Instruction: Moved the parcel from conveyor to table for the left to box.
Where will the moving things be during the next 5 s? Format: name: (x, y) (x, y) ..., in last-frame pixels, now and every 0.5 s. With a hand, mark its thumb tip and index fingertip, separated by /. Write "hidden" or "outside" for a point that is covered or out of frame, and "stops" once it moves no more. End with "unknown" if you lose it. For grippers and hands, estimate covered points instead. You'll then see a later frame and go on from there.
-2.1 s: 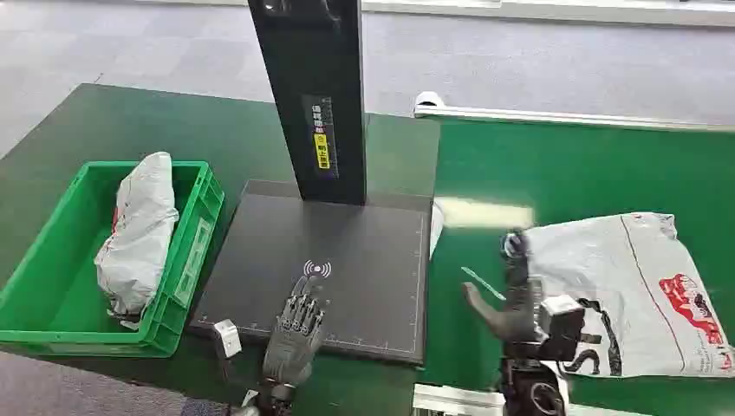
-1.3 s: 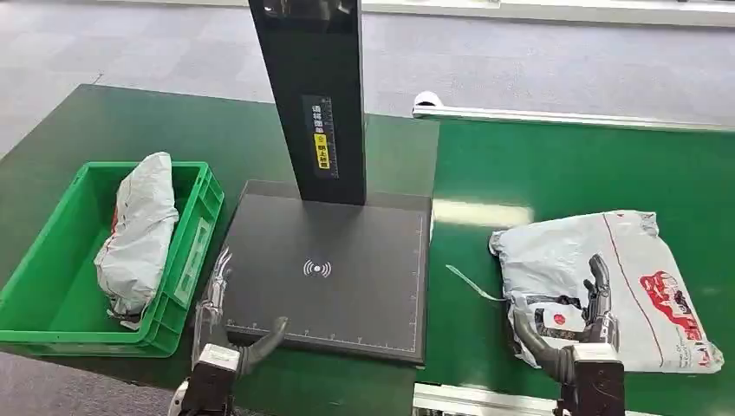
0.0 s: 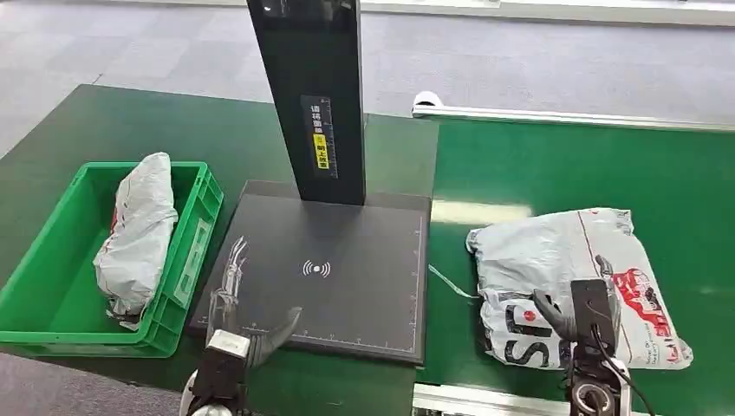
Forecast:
white plastic parcel with black and red print: (575, 290) (568, 288) (563, 279) (557, 255) (487, 229) (390, 239) (352, 252) (338, 262) (325, 271) (316, 278) (315, 280)
left robot hand: (297, 310)/(245, 241) (303, 308)/(253, 240) (301, 308)/(250, 241) (297, 309)/(244, 242) (300, 306)/(247, 239) (310, 300)/(262, 233) (296, 294)/(252, 231) (258, 285)/(218, 225) (220, 276)/(184, 219) (176, 264)/(121, 222) (123, 246)/(15, 240)
right robot hand: (535, 293)/(601, 257) (535, 315)/(583, 290) (546, 304)/(578, 291) (550, 282)/(583, 271) (512, 259)/(536, 245) (421, 265)/(440, 242) (390, 272)/(423, 237) (420, 269)/(475, 210) (449, 265)/(528, 182) (470, 264)/(564, 167) (477, 265)/(574, 172)

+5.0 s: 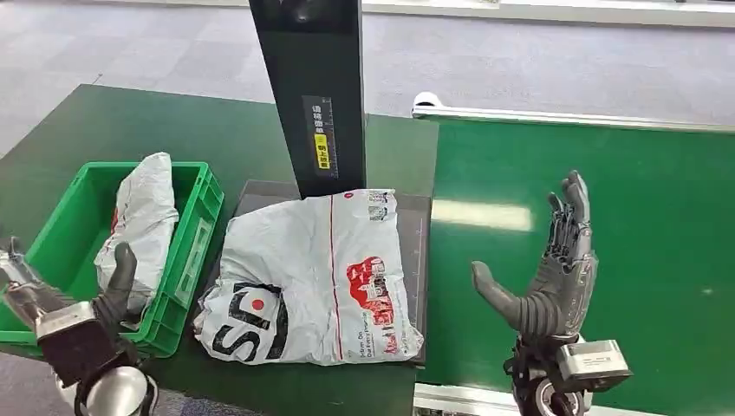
white plastic parcel with black and red print: (315, 280) (315, 280) (316, 282) (317, 284) (316, 292) (312, 300) (312, 300) (312, 299) (309, 295) (261, 261) (160, 220)
left robot hand: (123, 246)/(15, 240) (283, 298)/(247, 214) (316, 313)/(297, 244) (341, 322)/(338, 275) (314, 295)/(320, 287) (288, 279)/(297, 266) (314, 318)/(318, 267) (337, 350)/(342, 283) (331, 332)/(338, 297) (249, 298)/(245, 282) (127, 251)/(118, 235)
right robot hand: (477, 265)/(574, 172) (474, 262)/(567, 168) (470, 259)/(559, 164) (465, 255)/(551, 159) (464, 251)/(548, 157) (467, 254)/(552, 163) (466, 256)/(551, 167) (466, 256)/(548, 167) (467, 255)/(550, 169) (470, 258)/(554, 174) (474, 262)/(560, 180)

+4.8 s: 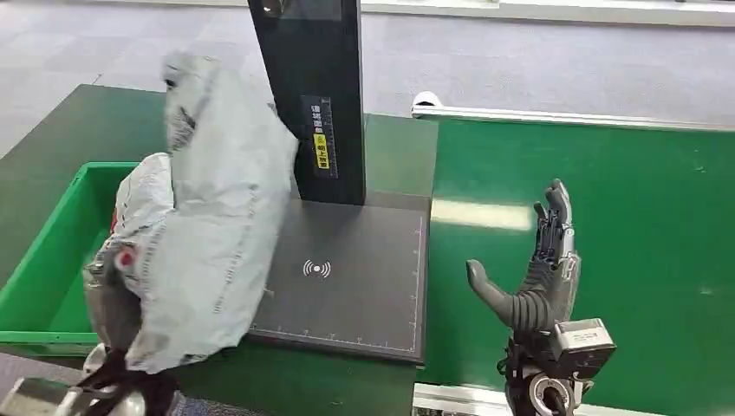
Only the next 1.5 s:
white plastic parcel with black and red print: (193, 221) (112, 219) (65, 219) (67, 221)
left robot hand: (137, 276)/(131, 257) (112, 214)/(99, 201) (97, 172)/(58, 159) (98, 164)/(25, 147)
right robot hand: (472, 263)/(557, 180) (476, 260)/(563, 180) (481, 256)/(569, 181) (483, 254)/(572, 182)

